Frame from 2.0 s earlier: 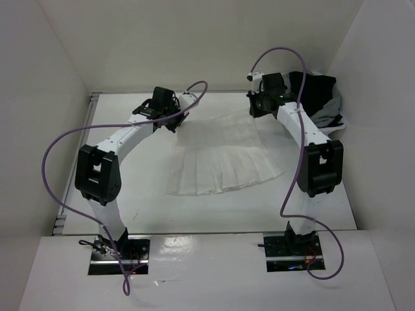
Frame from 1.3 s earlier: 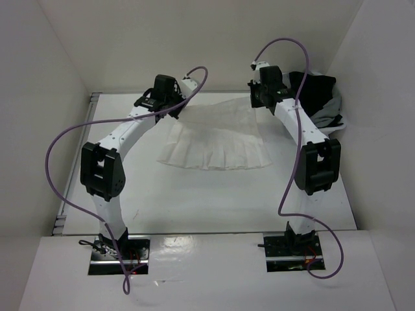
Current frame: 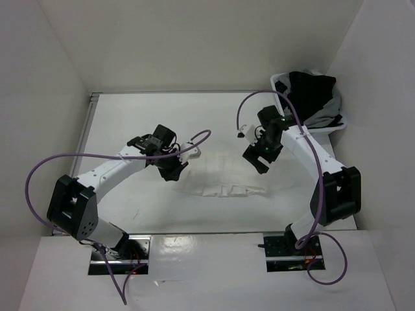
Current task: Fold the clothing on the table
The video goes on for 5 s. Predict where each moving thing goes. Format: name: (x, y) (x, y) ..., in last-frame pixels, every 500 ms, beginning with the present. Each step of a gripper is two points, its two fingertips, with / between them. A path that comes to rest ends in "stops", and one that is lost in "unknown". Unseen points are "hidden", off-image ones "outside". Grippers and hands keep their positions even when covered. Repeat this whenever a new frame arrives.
white pleated skirt: (227, 174) (227, 174) (228, 174) (221, 171) (209, 166) (209, 162) (207, 161) (207, 161) (207, 161) (205, 161) (200, 163)
robot's left gripper: (177, 177)/(178, 179) (166, 165)/(173, 172) (129, 154)/(148, 160) (117, 155)/(137, 159) (119, 155)/(139, 159) (139, 153)/(154, 158) (159, 150)/(168, 150) (163, 149)/(172, 149) (166, 150)/(170, 150) (170, 153)/(170, 153) (157, 160)/(157, 160)
robot's right gripper: (260, 172)/(270, 157) (244, 175)/(256, 161) (236, 174)/(252, 165) (230, 171)/(245, 162) (216, 163)/(226, 148) (212, 154)/(220, 136) (235, 162)/(246, 147) (229, 165)/(241, 152) (226, 163)/(238, 151) (226, 162)/(238, 150) (241, 152)/(255, 146)

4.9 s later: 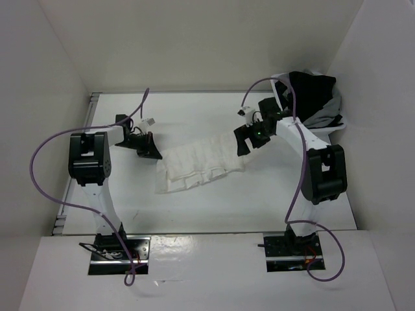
white pleated skirt: (201, 163) (197, 164) (198, 164) (198, 164) (197, 165) (196, 166) (196, 167) (196, 168) (196, 168) (196, 168) (193, 169)
robot's left gripper: (162, 158)/(162, 158) (156, 162)/(156, 162) stops
robot's right gripper: (238, 155)/(251, 146) (236, 152)/(248, 147) (244, 143)/(257, 139) (242, 147)/(254, 143) (230, 153)/(240, 148) (232, 155)/(237, 153) (235, 155)/(235, 155) (233, 157)/(235, 156) (231, 156)/(237, 154) (232, 157)/(235, 156) (228, 159)/(228, 159)

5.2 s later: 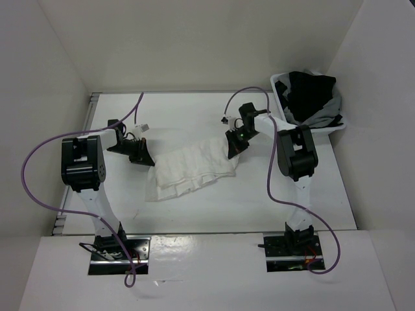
white pleated skirt: (191, 169) (198, 163) (192, 165) (186, 169) (182, 171) (180, 173) stops
robot's left gripper: (154, 165)/(154, 165) (156, 164)/(156, 164) (156, 164)/(156, 164) (156, 164)/(156, 164) (156, 163)/(156, 163) (156, 162)/(156, 162) (156, 162)/(156, 162) (156, 162)/(156, 162) (130, 145)/(142, 146) (151, 145)/(160, 150) (186, 166)/(187, 169)
robot's right gripper: (229, 158)/(229, 158) (238, 141)/(238, 141) (218, 133)/(218, 133) (190, 147)/(190, 147) (173, 157)/(173, 157) (159, 155)/(159, 155) (154, 170)/(154, 170) (147, 199)/(153, 181) (169, 181)/(175, 159) (242, 163)/(257, 150) (252, 159)/(269, 149)

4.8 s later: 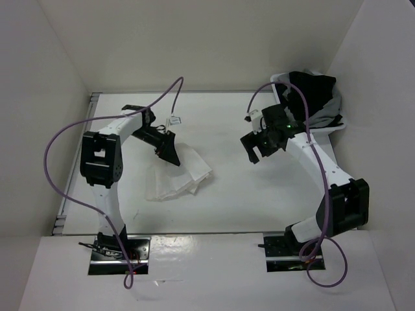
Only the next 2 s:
white pleated skirt: (176, 173) (184, 177) (205, 182) (207, 180) (207, 179)
robot's left gripper: (178, 161)/(180, 165) (195, 176)/(197, 178) (218, 186)/(219, 192) (160, 112)/(171, 126) (99, 157)/(120, 157)
robot's right gripper: (250, 160)/(267, 149) (252, 159)/(269, 149) (258, 157)/(276, 149) (270, 154)/(290, 148) (284, 149)/(306, 148)

